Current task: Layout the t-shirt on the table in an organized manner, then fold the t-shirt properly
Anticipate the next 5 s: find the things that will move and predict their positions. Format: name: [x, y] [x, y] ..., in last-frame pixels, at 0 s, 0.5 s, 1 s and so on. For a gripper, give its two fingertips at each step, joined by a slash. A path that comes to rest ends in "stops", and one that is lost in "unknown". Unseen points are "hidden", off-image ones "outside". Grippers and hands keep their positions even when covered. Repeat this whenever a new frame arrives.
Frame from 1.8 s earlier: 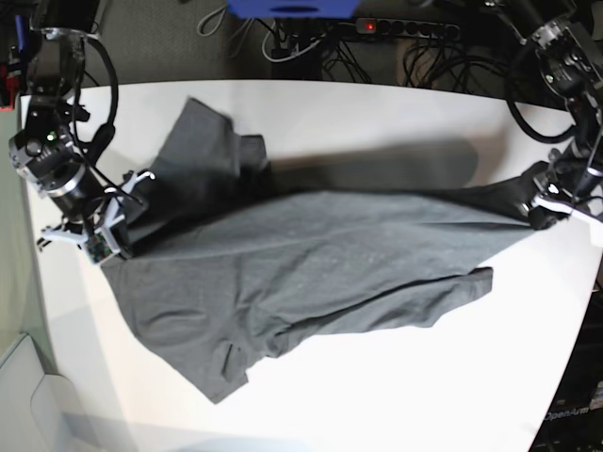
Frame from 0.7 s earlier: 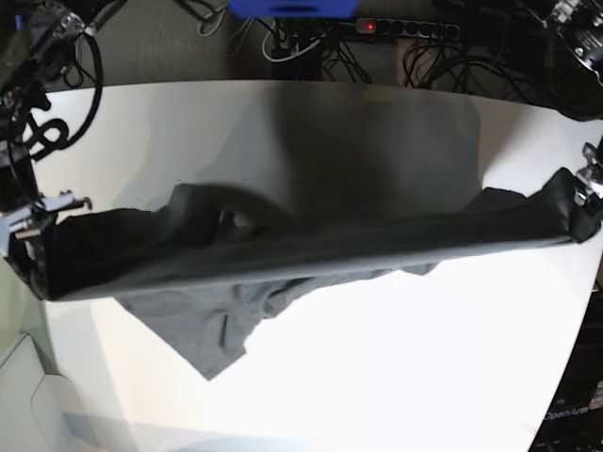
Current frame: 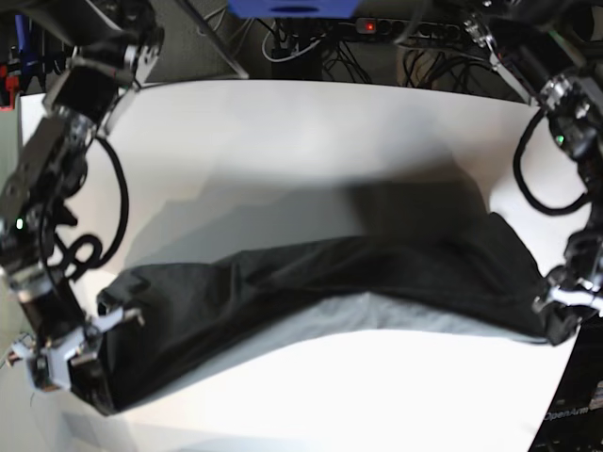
dark grey t-shirt: [311, 297] [306, 331] [292, 334] [301, 348] [301, 367] [304, 344] [304, 325] [294, 327] [288, 319] [291, 314] [292, 314]
robot's left gripper: [554, 338]/[552, 339] [550, 382]/[548, 382] [583, 380]/[582, 381] outside outside [582, 411]/[581, 412] [538, 398]/[537, 399] [497, 403]/[496, 404] [491, 380]/[482, 381] [510, 364]/[477, 368] [513, 244]/[479, 250]
robot's right gripper: [115, 404]/[112, 404] [73, 418]/[71, 418] [36, 421]/[33, 421] [6, 442]/[3, 442] outside outside [29, 420]/[27, 419] [93, 434]/[92, 433] [135, 433]/[133, 433] [140, 423]/[113, 417] [159, 308]/[128, 314]

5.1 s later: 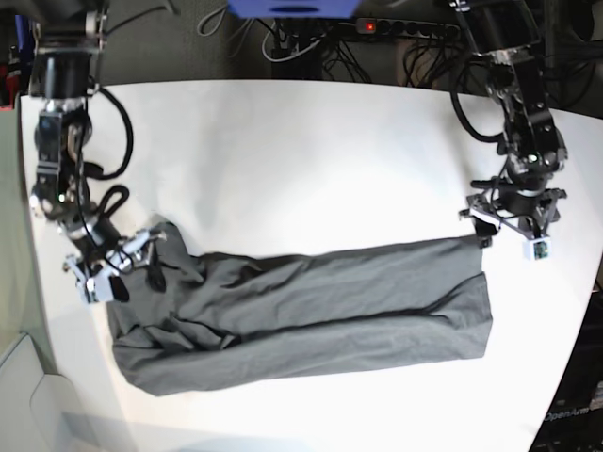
dark grey t-shirt: [292, 314] [292, 314] [292, 314] [292, 314] [293, 308] [297, 293] [290, 271] [287, 245] [285, 276] [288, 356] [272, 389]
robot's left gripper: [516, 238]/[482, 244] [524, 234]/[474, 249] [489, 245]/[441, 254] [481, 258]/[437, 268] [464, 262]/[452, 265] [457, 252]/[455, 253] [478, 236]/[475, 236] [538, 257]/[535, 258] [525, 309]/[522, 310] [512, 428]/[509, 429] outside
robot's right gripper: [162, 293]/[131, 301] [161, 240]/[131, 245] [170, 241]/[140, 245] [187, 226]/[156, 232] [181, 246]/[153, 248] [162, 241]/[160, 242] [124, 251]/[121, 252] [78, 286]/[75, 287] [47, 338]/[44, 338] outside outside

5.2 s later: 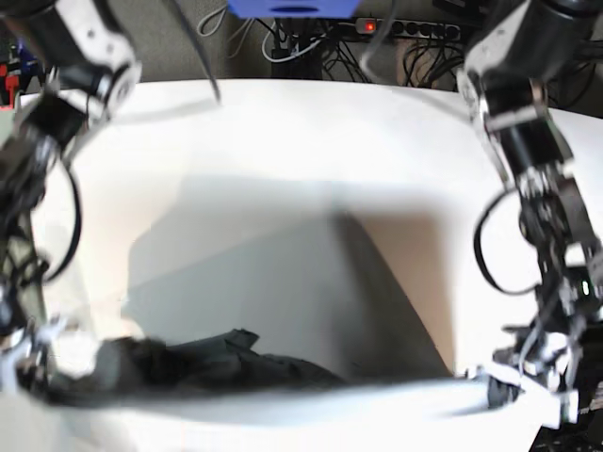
dark grey t-shirt: [259, 388] [303, 314] [315, 266] [320, 238] [322, 227] [322, 226] [322, 226] [322, 226] [326, 224] [344, 214] [354, 209]
robot's left gripper: [499, 399]/[496, 400] [500, 266]/[497, 267] [494, 190]/[491, 190] [502, 157]/[499, 157] [499, 140]/[496, 140] [527, 140]/[489, 130] [569, 184]/[530, 181] [489, 223]/[451, 225] [487, 215]/[448, 213] [535, 187]/[497, 183] [548, 219]/[506, 214]
robot's right gripper: [49, 393]/[46, 393] [119, 230]/[116, 231] [131, 152]/[129, 153] [139, 111]/[131, 114] [140, 87]/[122, 93] [133, 86]/[115, 93] [112, 113]/[78, 126] [113, 253]/[79, 266] [146, 295]/[116, 303] [178, 307]/[147, 316] [212, 340]/[180, 351]

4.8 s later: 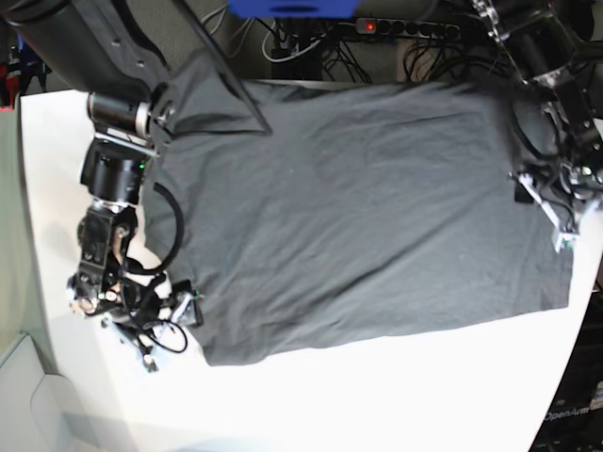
dark grey t-shirt: [354, 209] [354, 209] [354, 209] [353, 208] [349, 201] [355, 190] [367, 181] [369, 180] [374, 187] [374, 205] [374, 213]
robot's left gripper: [561, 199]/[521, 194] [542, 206]/[500, 201] [542, 192]/[501, 189] [541, 191]/[500, 188] [528, 183]/[488, 180] [527, 195]/[487, 193] [522, 195]/[482, 194] [521, 195]/[482, 193] [522, 192]/[482, 191] [525, 211]/[488, 211] [536, 219]/[500, 221]
robot's right gripper: [200, 318]/[168, 326] [217, 322]/[188, 330] [202, 303]/[174, 308] [194, 295]/[193, 295] [164, 276]/[163, 277] [175, 187]/[173, 188] [214, 74]/[213, 75] [198, 97]/[197, 99] [191, 119]/[190, 121] [166, 227]/[164, 228] [165, 270]/[163, 271]

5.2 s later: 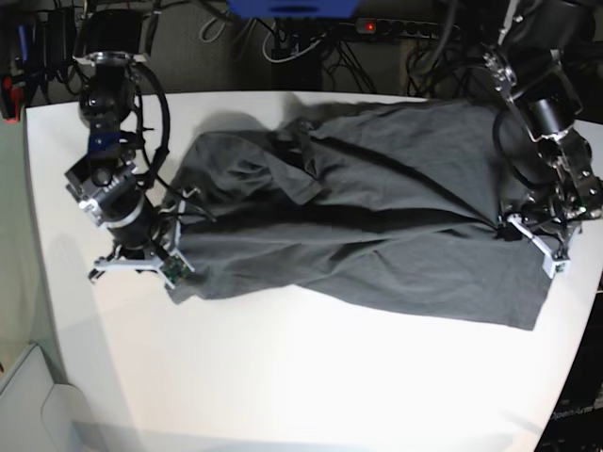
robot's right gripper: [171, 268]/[169, 269] [182, 234]/[159, 253] [160, 300]/[133, 315] [204, 312]/[182, 327] [198, 274]/[183, 285] [150, 302]/[147, 304] [229, 146]/[226, 157] [153, 227]/[139, 252] [164, 280]/[144, 303] [202, 299]/[184, 318] [213, 241]/[196, 260]

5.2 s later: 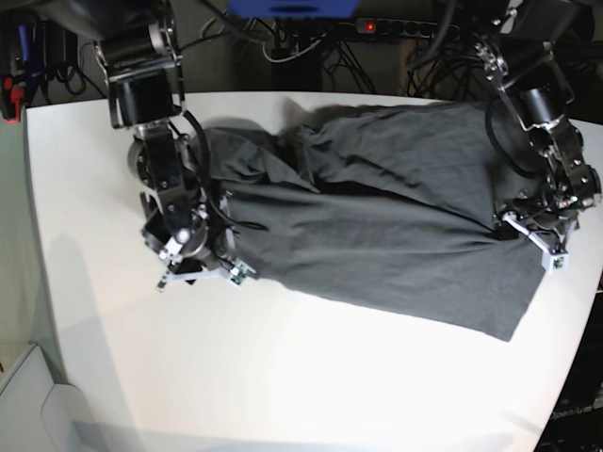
dark grey t-shirt: [374, 211] [367, 213] [367, 209] [375, 198] [375, 198] [371, 201] [358, 211] [338, 227] [335, 230] stops
robot's left gripper: [526, 220]/[491, 224] [526, 219]/[491, 222] [526, 219]/[490, 222] [526, 219]/[490, 222] [525, 219]/[490, 222] [525, 221]/[490, 225] [518, 225]/[480, 226] [541, 283]/[500, 285] [524, 325]/[490, 335] [472, 311]/[471, 312] [494, 290]/[494, 290]
robot's right gripper: [222, 231]/[206, 251] [205, 240]/[205, 241] [252, 178]/[251, 180] [235, 146]/[227, 180] [191, 182]/[176, 214] [202, 206]/[201, 208] [163, 364]/[162, 365] [180, 336]/[173, 343] [149, 330]/[128, 348] [136, 309]/[125, 320] [158, 246]/[148, 254]

